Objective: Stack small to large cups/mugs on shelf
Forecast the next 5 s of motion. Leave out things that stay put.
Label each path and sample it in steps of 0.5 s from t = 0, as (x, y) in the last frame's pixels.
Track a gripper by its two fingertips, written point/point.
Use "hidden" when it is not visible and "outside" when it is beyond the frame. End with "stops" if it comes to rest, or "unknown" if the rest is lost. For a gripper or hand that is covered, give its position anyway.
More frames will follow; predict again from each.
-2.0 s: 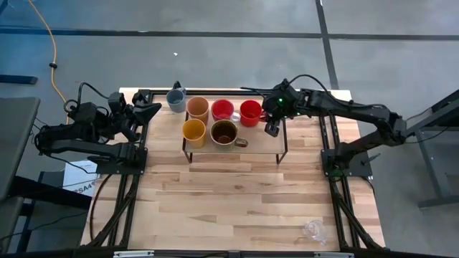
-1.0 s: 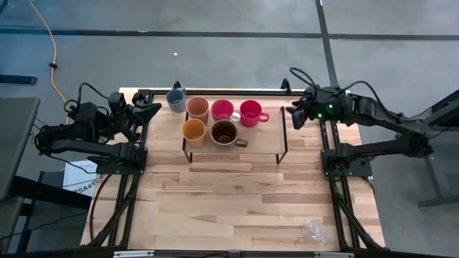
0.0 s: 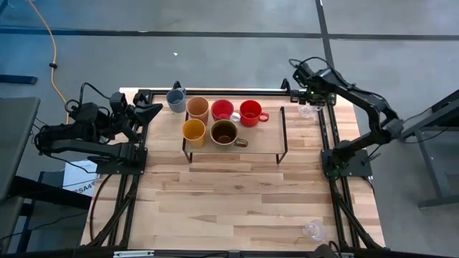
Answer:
clear glass mug: (307, 110) (307, 110) (307, 110) (307, 111) (306, 110) (296, 92) (286, 92) (277, 102) (276, 107) (274, 111) (273, 114)
robot's right gripper: (304, 104)/(313, 104) (309, 111)/(317, 115) (311, 109)/(316, 115) (310, 111)/(313, 117) (311, 112)/(311, 112) (307, 92)/(307, 92) (299, 89)/(299, 89) (285, 97)/(285, 97) (282, 104)/(282, 104) (285, 109)/(285, 109) (281, 113)/(281, 113)

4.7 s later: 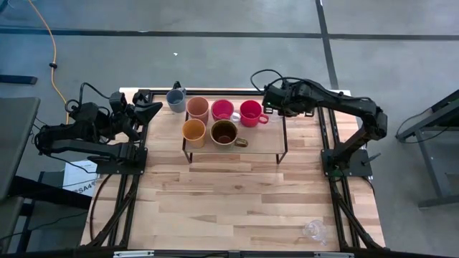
robot's left gripper: (163, 104)/(163, 105) (162, 104)/(162, 104) (162, 104)/(162, 104) (162, 104)/(162, 104) (162, 104)/(162, 104) (162, 104)/(162, 104) (163, 105)/(163, 105) (164, 102)/(164, 102) (160, 91)/(168, 92) (163, 81)/(173, 80) (168, 90)/(177, 88)
robot's right gripper: (284, 110)/(284, 110) (281, 113)/(281, 113) (281, 113)/(283, 113) (279, 112)/(285, 113) (284, 107)/(292, 107) (298, 111)/(305, 109) (285, 106)/(289, 100) (285, 106)/(288, 101) (283, 107)/(286, 102) (278, 111)/(280, 106) (277, 113)/(279, 107)

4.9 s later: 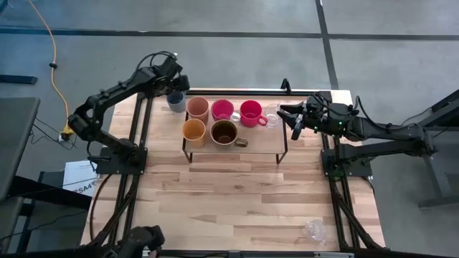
blue-gray mug: (176, 100) (177, 101) (178, 101) (178, 98) (175, 80) (180, 55) (199, 68) (216, 108) (220, 114) (218, 108) (218, 105)
robot's left gripper: (167, 90)/(176, 87) (165, 99)/(173, 95) (169, 108)/(176, 102) (171, 106)/(172, 105) (168, 93)/(168, 93) (167, 54)/(167, 54) (186, 64)/(186, 64) (211, 106)/(211, 106) (204, 107)/(204, 107) (205, 101)/(205, 101) (206, 99)/(206, 99)
robot's right gripper: (277, 112)/(280, 106) (276, 113)/(279, 108) (277, 113)/(279, 108) (277, 113)/(279, 108) (277, 113)/(279, 108) (277, 113)/(279, 108) (277, 112)/(279, 108) (277, 115)/(278, 109) (261, 120)/(264, 107) (235, 122)/(239, 106) (231, 118)/(233, 109)

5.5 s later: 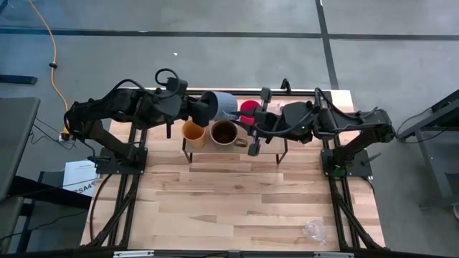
blue-gray mug: (219, 106) (221, 103) (249, 114) (265, 128) (265, 135) (270, 134) (269, 134) (268, 136) stops
robot's left gripper: (208, 100)/(208, 100) (204, 97)/(210, 99) (184, 78)/(193, 86) (187, 78)/(195, 86) stops
robot's right gripper: (231, 117)/(232, 113) (232, 115)/(232, 114) (261, 117)/(261, 116) (278, 138)/(278, 137) (278, 145)/(278, 144) (272, 147)/(273, 146) (270, 148)/(270, 146) (270, 152)/(270, 150) (269, 154)/(268, 149) (273, 159)/(274, 150) (286, 149)/(288, 142)

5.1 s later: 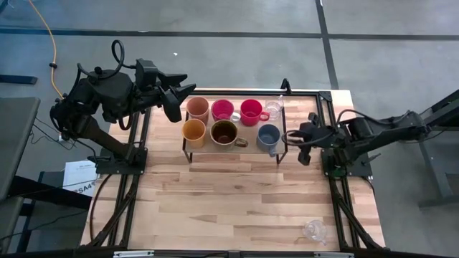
blue-gray mug: (268, 138) (267, 139) (265, 139) (263, 141) (262, 141) (259, 137) (258, 135) stops
robot's right gripper: (287, 141)/(288, 137) (280, 125)/(280, 125) (269, 127)/(269, 127) (276, 135)/(276, 135) (276, 162)/(276, 162) (272, 154)/(272, 154) (273, 149)/(273, 149) (277, 146)/(277, 146) (272, 143)/(272, 143) (274, 139)/(274, 139) (278, 134)/(278, 134)

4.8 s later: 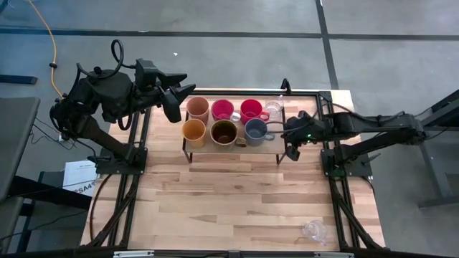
robot's right gripper: (281, 137)/(281, 137) (274, 132)/(274, 132) (278, 134)/(278, 134) (274, 137)/(274, 137) (271, 134)/(271, 134) (284, 106)/(284, 106) (285, 87)/(285, 87) (284, 98)/(284, 98) (280, 103)/(280, 103) (278, 110)/(278, 110) (283, 101)/(283, 101)

